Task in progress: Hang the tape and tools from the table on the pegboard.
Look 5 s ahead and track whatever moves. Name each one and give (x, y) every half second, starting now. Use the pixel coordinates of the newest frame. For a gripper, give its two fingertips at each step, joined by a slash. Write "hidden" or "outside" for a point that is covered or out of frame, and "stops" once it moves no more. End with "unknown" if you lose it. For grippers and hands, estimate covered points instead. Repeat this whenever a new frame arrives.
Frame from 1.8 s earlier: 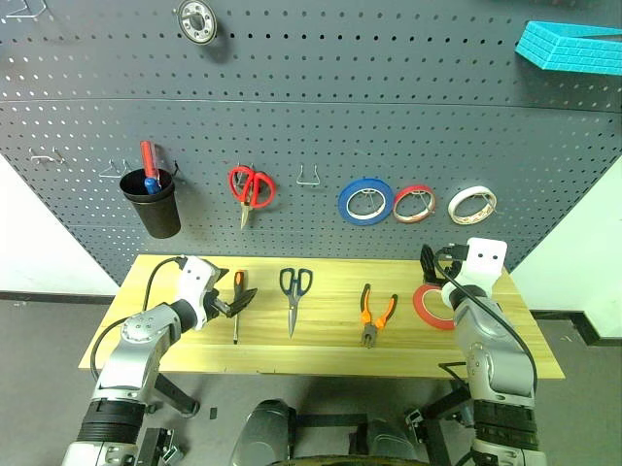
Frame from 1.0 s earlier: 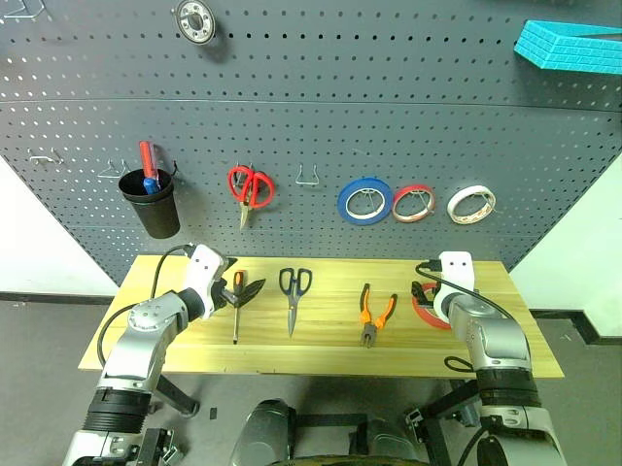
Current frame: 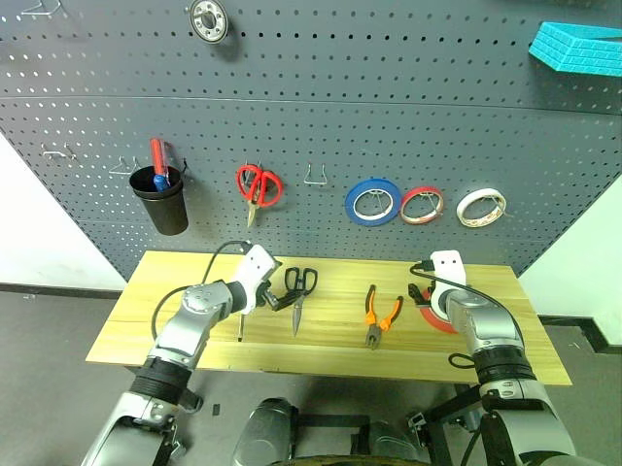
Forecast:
large red tape roll: (444, 310) (441, 305) (439, 302) (440, 302) (439, 301) (441, 299) (441, 296) (455, 296) (465, 282) (473, 265) (486, 238)
orange and black pliers: (380, 317) (377, 313) (376, 310) (376, 310) (377, 309) (378, 306) (379, 305) stops
dark blue-handled scissors: (299, 295) (297, 293) (296, 292) (296, 291) (296, 290) (296, 287) (297, 285) stops
left gripper: (282, 264)/(303, 291) (290, 270)/(312, 298) (286, 274)/(309, 302) (281, 276)/(305, 303) (280, 281)/(302, 308) (274, 285)/(296, 313) (270, 284)/(293, 312) (276, 271)/(300, 298) (284, 260)/(308, 290) (292, 250)/(316, 283) (296, 243)/(319, 278)
right gripper: (411, 285)/(443, 281) (402, 288)/(434, 283) (396, 290)/(428, 286) (407, 292)/(437, 288) (412, 297)/(442, 292) (411, 297)/(439, 294) (415, 295)/(431, 293) (429, 293)/(439, 292) (439, 283)/(449, 281) (448, 269)/(457, 267) (456, 242)/(465, 240)

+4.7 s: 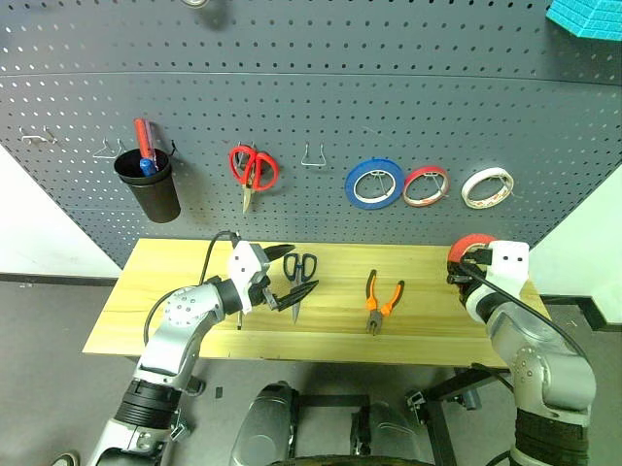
large red tape roll: (476, 258) (492, 224) (461, 201) (441, 193) (433, 193) (431, 194) (428, 193) (430, 193) (427, 193) (428, 189) (427, 182)
left gripper: (295, 247)/(319, 281) (296, 241)/(320, 276) (296, 234)/(322, 269) (296, 229)/(322, 264) (294, 226)/(322, 259) (292, 225)/(321, 259) (291, 223)/(320, 258) (284, 231)/(312, 264) (279, 237)/(305, 271) (276, 249)/(302, 280) (275, 256)/(302, 286)
right gripper: (451, 264)/(460, 261) (459, 227)/(468, 226) (430, 208)/(439, 207) (411, 202)/(421, 201) (404, 202)/(415, 200) (400, 205)/(414, 201) (393, 208)/(420, 201) (395, 214)/(430, 206) (388, 243)/(426, 233) (352, 271)/(389, 264) (357, 276)/(392, 270)

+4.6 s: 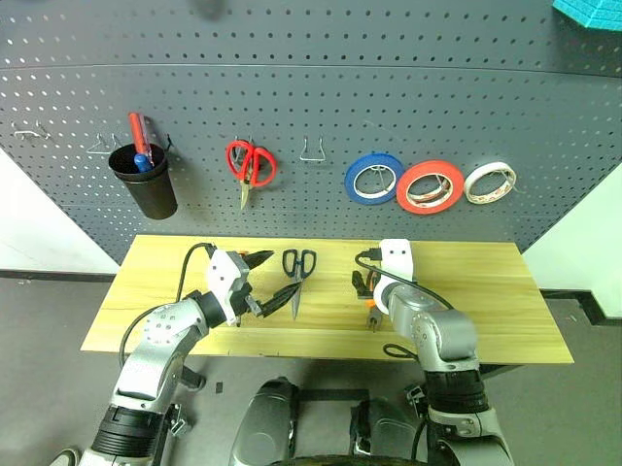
large red tape roll: (430, 186) (427, 181) (424, 175) (423, 170) (424, 163) stops
orange and black pliers: (381, 299) (379, 295) (376, 291) (375, 286) (373, 281) (373, 277) (374, 275) (374, 271) (375, 266) (378, 257) (381, 239)
dark blue-handled scissors: (297, 278) (294, 275) (290, 272) (287, 269) (286, 266) stops
left gripper: (274, 251)/(301, 282) (275, 257)/(303, 287) (276, 263)/(304, 292) (276, 267)/(305, 296) (275, 274)/(304, 303) (273, 279)/(303, 308) (272, 280)/(303, 309) (271, 277)/(302, 306) (268, 268)/(299, 296) (264, 253)/(296, 282) (263, 240)/(295, 270)
right gripper: (355, 273)/(391, 266) (357, 277)/(393, 271) (360, 280)/(395, 276) (361, 282)/(396, 278) (359, 283)/(392, 279) (357, 279)/(388, 276) (358, 273)/(386, 271) (364, 271)/(384, 269) (364, 266)/(385, 263) (369, 259)/(389, 255) (370, 245)/(391, 239)

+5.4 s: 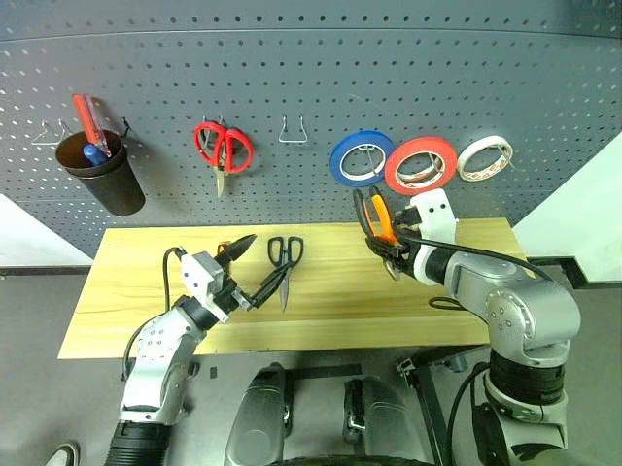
large red tape roll: (421, 166) (417, 175) hidden (428, 185) (428, 185) (428, 185) (432, 183) (439, 181) (442, 179) stops
orange and black pliers: (377, 231) (362, 197) (333, 109) (286, 94) (277, 89) (271, 91) (274, 79) (292, 77) (306, 83) (313, 83) (321, 83)
dark blue-handled scissors: (285, 267) (286, 273) (290, 276) (294, 277) (294, 277) (294, 276) (296, 274) (300, 271) stops
left gripper: (257, 235)/(291, 262) (246, 225)/(282, 250) (245, 217)/(282, 240) (245, 217)/(282, 238) (248, 213)/(286, 236) (239, 212)/(280, 233) (233, 219)/(277, 240) (233, 223)/(277, 244) (236, 226)/(278, 246) (238, 228)/(280, 248) (240, 229)/(281, 250)
right gripper: (366, 240)/(391, 230) (349, 216)/(380, 202) (317, 137)/(353, 121) (271, 118)/(307, 105) (262, 109)/(294, 101) (257, 106)/(288, 100) (258, 96)/(288, 90) (273, 92)/(302, 88) (287, 96)/(316, 93) (293, 96)/(322, 93) (300, 96)/(328, 94)

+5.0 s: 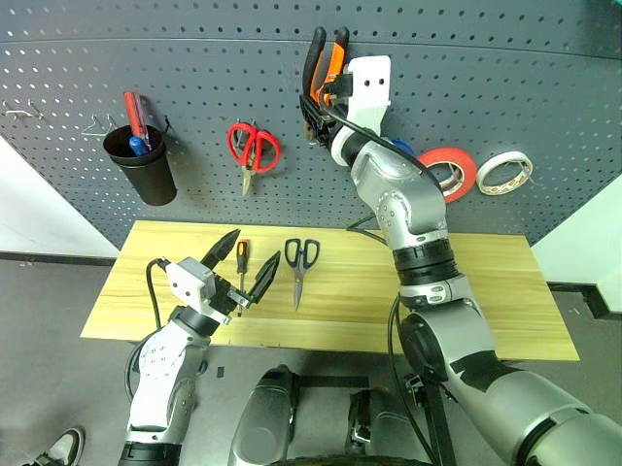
large red tape roll: (444, 176) (438, 173) (432, 171) (428, 168) (428, 168) (428, 168) (428, 168) (428, 168) (431, 168) (423, 174) (422, 180)
orange and black pliers: (321, 83) (320, 79) (319, 74) (322, 77) (315, 90) (309, 103) (303, 114) (302, 114) (302, 114) (305, 120) (307, 127)
left gripper: (240, 229)/(281, 250) (242, 231)/(281, 253) (242, 232)/(281, 255) (243, 235)/(281, 257) (242, 235)/(280, 257) (242, 235)/(279, 257) (241, 235)/(279, 257) (242, 230)/(280, 253) (242, 226)/(281, 249) (239, 227)/(278, 246) (237, 250)/(272, 255)
right gripper: (300, 96)/(328, 94) (299, 92)/(327, 91) (297, 89)/(326, 88) (298, 91)/(328, 89) (295, 96)/(327, 92) (291, 101)/(326, 95) (288, 105)/(327, 97) (307, 111)/(352, 101) (340, 133)/(382, 124) (347, 182)/(388, 168) (354, 244)/(390, 223)

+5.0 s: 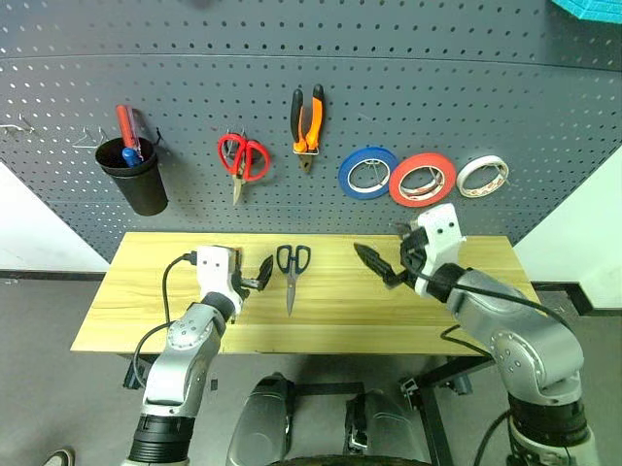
dark blue-handled scissors: (293, 274) (293, 275) (296, 274) (296, 274) (296, 274) (296, 274) (295, 273) (292, 272) (291, 268) (295, 247) (306, 220)
left gripper: (237, 250)/(272, 255) (238, 286)/(283, 287) (250, 281)/(292, 283) (263, 283)/(301, 286) (268, 286)/(302, 290) (275, 288)/(302, 291) (281, 289)/(300, 291) (285, 289)/(295, 291) (286, 286)/(292, 287) (287, 267)/(293, 269) (293, 246)/(298, 248)
right gripper: (354, 244)/(390, 223) (330, 252)/(359, 220) (328, 244)/(357, 212) (327, 244)/(356, 213) (326, 244)/(355, 214) (326, 243)/(355, 214) (327, 243)/(357, 214) (328, 243)/(359, 215) (328, 244)/(360, 216) (330, 240)/(362, 211) (344, 216)/(377, 187)

